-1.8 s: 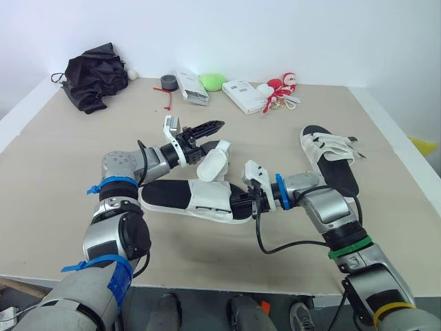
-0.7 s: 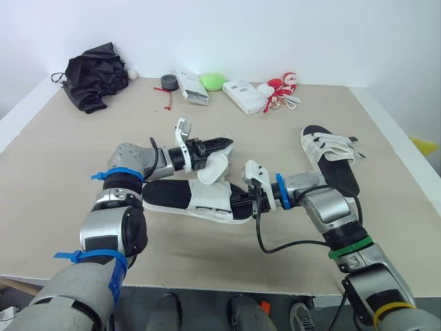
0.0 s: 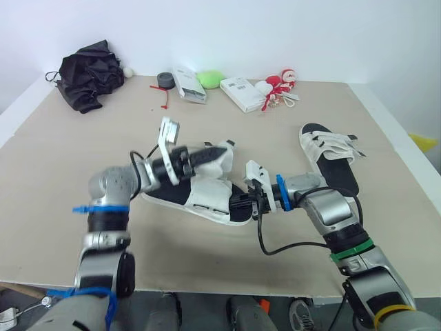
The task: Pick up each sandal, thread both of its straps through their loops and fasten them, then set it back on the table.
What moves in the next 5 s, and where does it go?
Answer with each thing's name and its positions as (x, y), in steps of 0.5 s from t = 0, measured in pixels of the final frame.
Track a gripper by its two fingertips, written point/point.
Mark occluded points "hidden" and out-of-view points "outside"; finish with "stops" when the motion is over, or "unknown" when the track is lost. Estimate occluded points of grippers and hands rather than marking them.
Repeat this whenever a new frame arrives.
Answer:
white strapped sandal: (198, 195) (194, 221) (192, 217) (191, 214) (190, 210) (189, 206) (189, 203) (189, 203) (189, 203) (189, 209) (188, 209)
left gripper: (227, 149)/(223, 152) (208, 237)/(203, 230) (201, 247)/(200, 216) (193, 253)/(194, 210) (186, 253)/(186, 217) (179, 253)/(177, 225) (177, 254)/(177, 228) (184, 255)/(188, 226) (190, 257)/(199, 223) (170, 295)/(181, 257) (180, 294)/(186, 265)

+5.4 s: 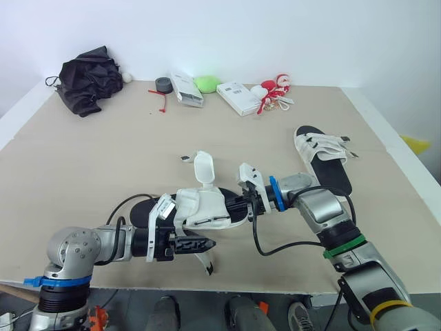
left gripper: (216, 243)/(207, 241) (208, 250)/(205, 252) (201, 237)/(199, 238) (195, 223)/(192, 225) (193, 215)/(190, 218) (193, 212)/(190, 213) (196, 208)/(193, 210) (201, 205)/(198, 207) (203, 203)/(201, 205) (200, 193)/(197, 195) (198, 199)/(195, 201)

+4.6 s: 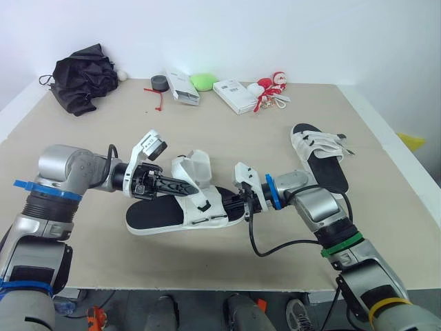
left gripper: (198, 191)/(196, 193) (198, 201)/(195, 203) (198, 204)/(195, 206) (198, 208)/(196, 209) (196, 210)/(193, 211) (195, 213)/(195, 212) stops

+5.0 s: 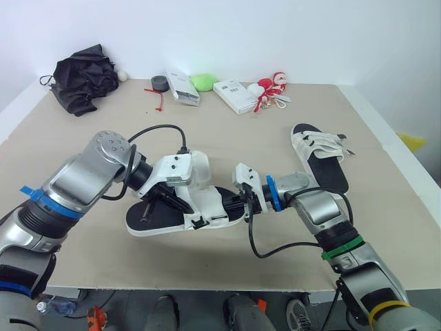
left gripper: (192, 213)/(194, 211) (194, 210)/(196, 208) (194, 207)/(196, 205) (199, 212)/(201, 210) (194, 216)/(196, 214) (195, 219)/(197, 217) (202, 228)/(204, 225) (202, 233)/(206, 223) (166, 265)/(177, 231) (179, 261)/(178, 233) (193, 254)/(188, 233)

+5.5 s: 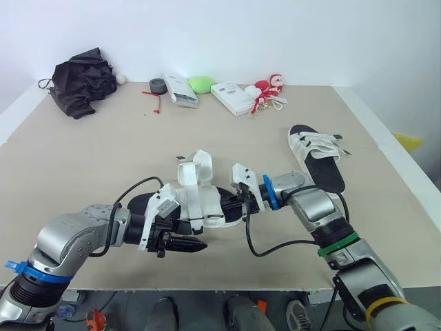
left gripper: (207, 246)/(201, 231) (201, 243)/(201, 240) (194, 283)/(196, 278) (222, 213)/(221, 210) (203, 170)/(200, 173) (201, 169)/(198, 175) (199, 154)/(195, 170) (198, 140)/(192, 164) (213, 139)/(205, 158) (211, 147)/(209, 149) (222, 188)/(220, 181)

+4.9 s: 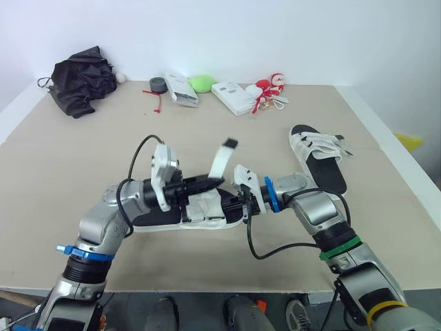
white strapped sandal: (185, 208) (185, 210) (184, 209) (183, 209) (182, 208) (180, 204) (178, 200) (176, 197) stops
left gripper: (225, 180)/(223, 179) (209, 219)/(211, 189) (204, 234)/(204, 205) (199, 249)/(198, 220) (197, 259)/(195, 234) (205, 253)/(203, 236) (213, 246)/(211, 238) (219, 237)/(217, 236) (216, 221)/(214, 222) (214, 205)/(212, 207) (213, 179)/(211, 182)
right gripper: (210, 205)/(212, 210) (210, 205)/(212, 210) (209, 205)/(211, 209) (208, 205)/(210, 209) (207, 204)/(208, 208) (205, 200)/(206, 204) (202, 195)/(204, 199) (201, 192)/(202, 196) stops

